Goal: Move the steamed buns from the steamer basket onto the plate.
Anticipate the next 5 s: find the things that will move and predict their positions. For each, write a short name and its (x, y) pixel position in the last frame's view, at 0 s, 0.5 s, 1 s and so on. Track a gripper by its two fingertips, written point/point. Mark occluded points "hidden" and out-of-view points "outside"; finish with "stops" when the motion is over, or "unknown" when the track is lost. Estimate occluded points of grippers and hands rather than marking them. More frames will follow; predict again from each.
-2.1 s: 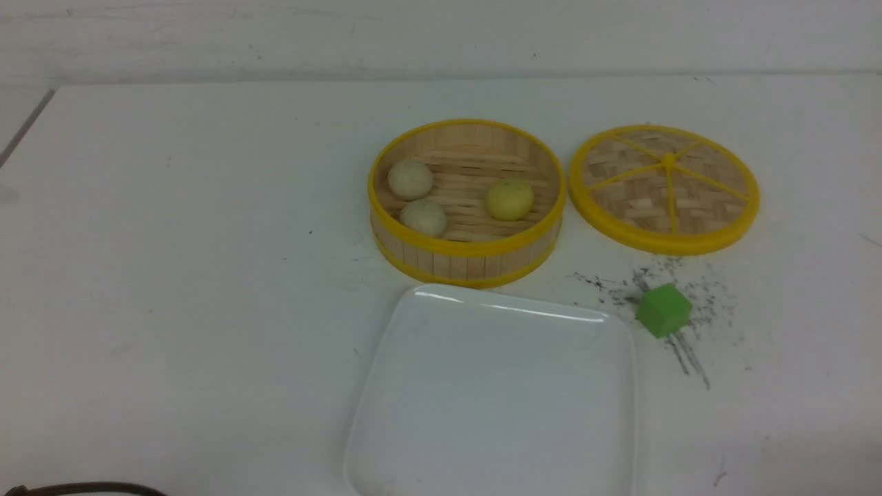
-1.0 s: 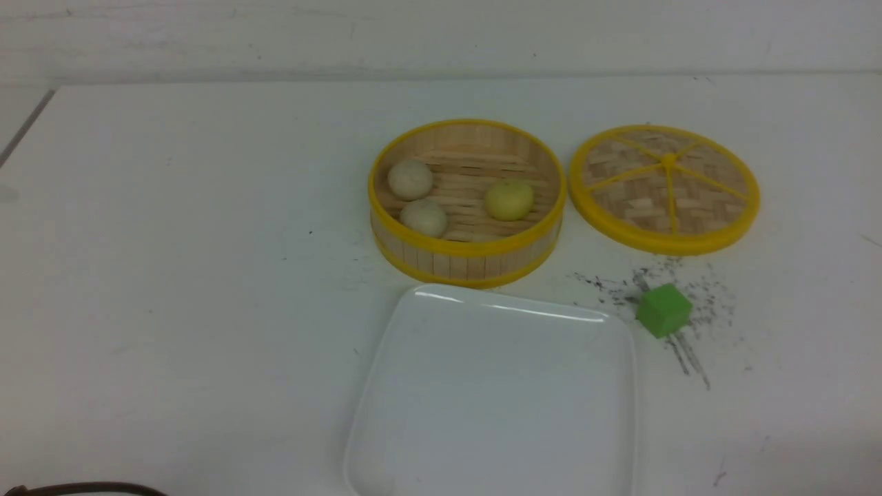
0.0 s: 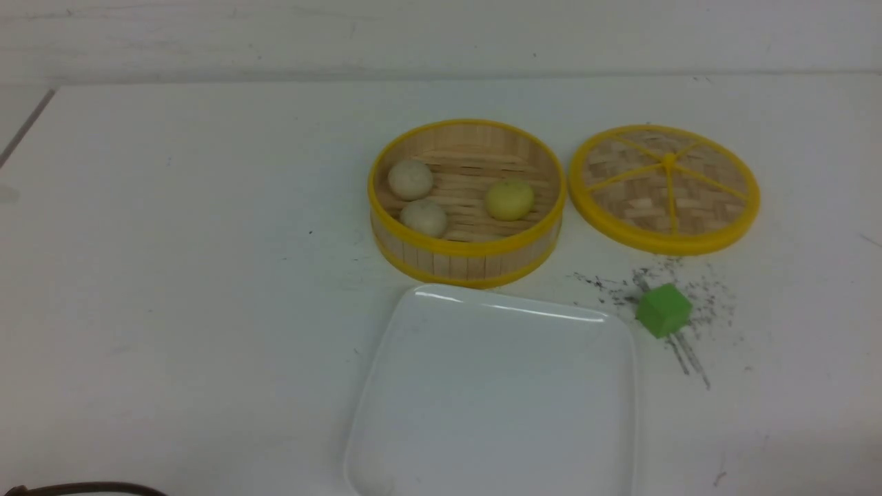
robot's left gripper: outside outside outside outside/(14, 461) outside outside outside outside outside outside outside
robot's right gripper: outside outside outside outside outside outside outside outside (820, 231)/(839, 220) (726, 174)/(740, 164) (629, 148)/(638, 136)

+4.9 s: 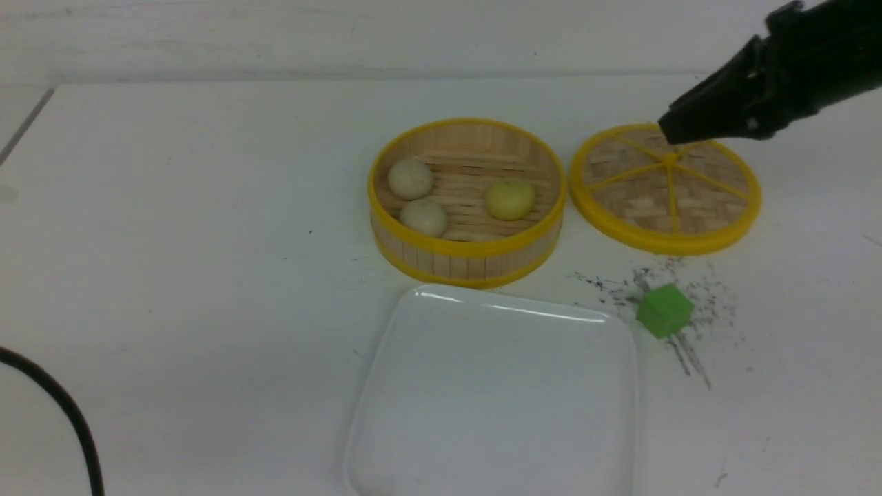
yellow steamed bun: (509, 200) (509, 200) (508, 199) (507, 199) (505, 198) (505, 189) (530, 162) (575, 188) (596, 329) (582, 452) (599, 469)
robot's right gripper: (660, 130)/(669, 118) (557, 182)/(568, 169) (519, 161)/(535, 140) (523, 191)/(539, 170) (505, 198)/(519, 179) (508, 191)/(508, 190) (536, 139)/(537, 138) (573, 123)/(574, 122) (591, 306)/(592, 305) (582, 452)/(582, 451) (594, 464)/(597, 459)

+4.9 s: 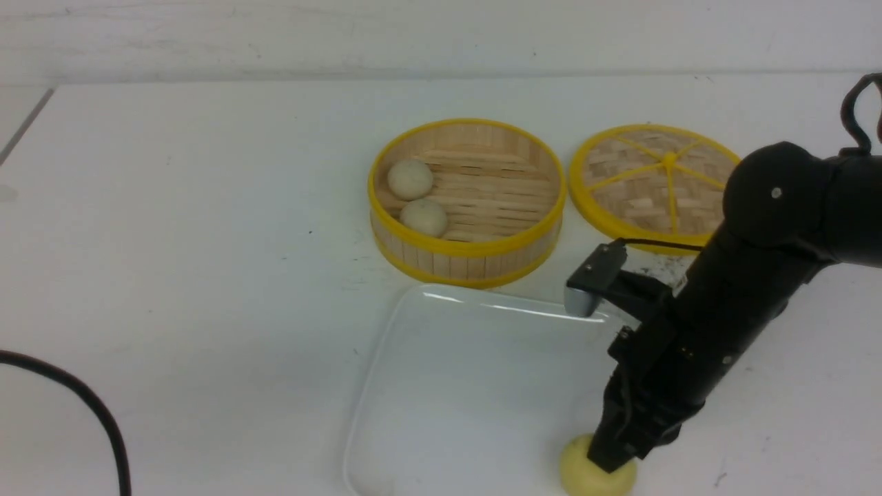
robot's left gripper: outside outside outside outside (30, 292)/(63, 285) (163, 239)/(189, 238) (265, 147)/(283, 148) (284, 76)/(302, 79) (362, 92)/(378, 94) (364, 101)/(392, 106) (374, 150)/(398, 160)
robot's right gripper: (592, 460)/(593, 458) (584, 463)/(597, 435) (557, 215)/(584, 186) (770, 153)/(819, 112) outside outside outside outside stops

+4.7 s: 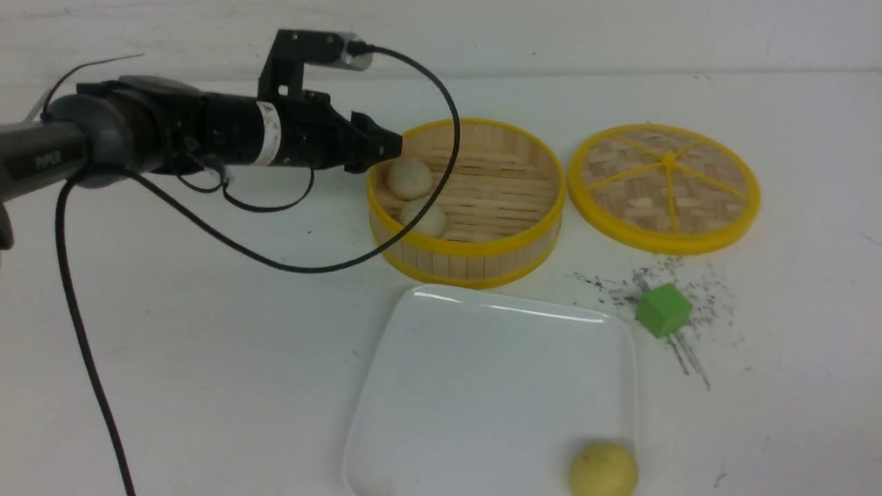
white steamed bun: (409, 178) (409, 178) (409, 178) (409, 177) (404, 162) (408, 112) (419, 103) (424, 226) (416, 387) (389, 471) (394, 473)
robot's left gripper: (373, 139)/(400, 145) (380, 157)/(403, 170) (403, 145)/(428, 162) (402, 159)/(422, 172) (403, 162)/(405, 163) (401, 89)/(403, 90) (410, 51)/(412, 52) (414, 200)/(417, 201) (408, 383)/(410, 384) (375, 438)/(377, 440) (388, 462)/(390, 464)

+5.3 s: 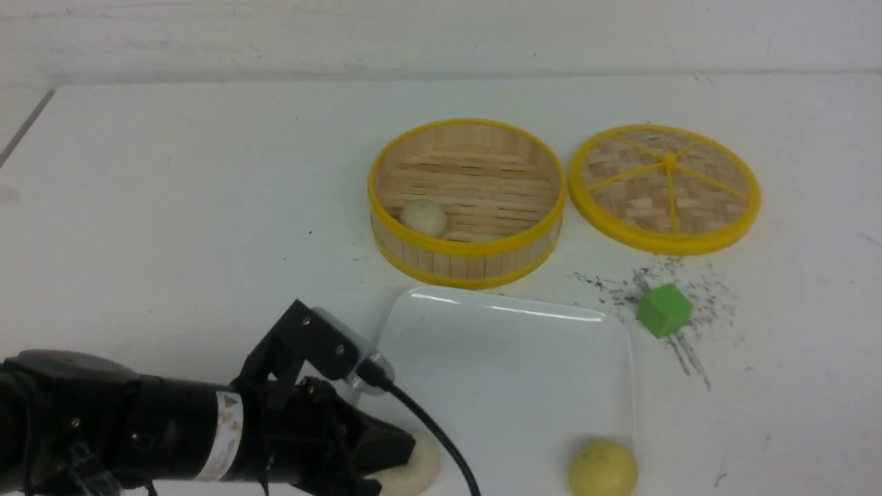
white steamed bun: (405, 463) (415, 448) (415, 466) stops
robot's left gripper: (398, 449)/(400, 452) (408, 428)/(412, 431) (402, 425)/(415, 440) (416, 338)/(438, 358) (382, 128)/(411, 142) (344, 55)/(377, 58) (342, 161)/(370, 170) (370, 159)/(389, 166) (378, 47)/(402, 47) (432, 147)/(454, 142) (447, 267)/(460, 259)

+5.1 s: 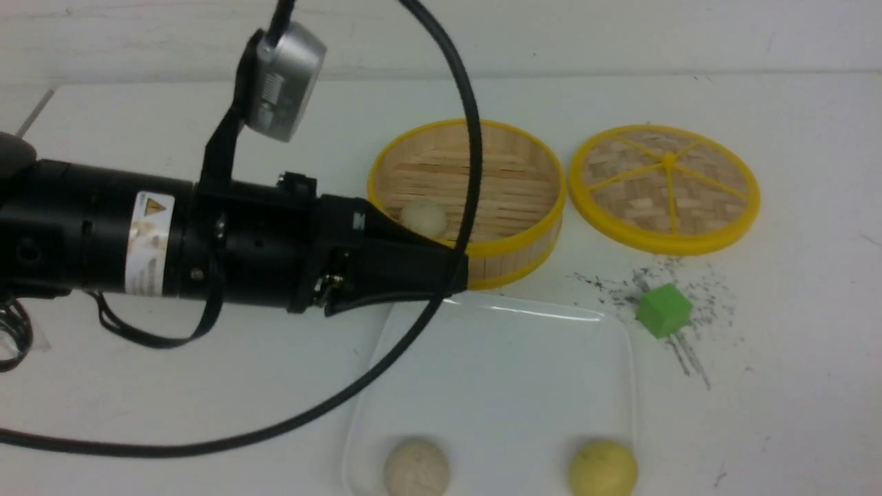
robot's left gripper: (447, 279)/(458, 274) (408, 58)/(425, 60) outside (55, 113)/(85, 122) (242, 134)/(265, 143) (319, 125)/(340, 135) (393, 177)/(410, 186) (398, 159)/(417, 170) (411, 189)/(431, 199) (420, 190)/(439, 202) (430, 214)/(439, 220)

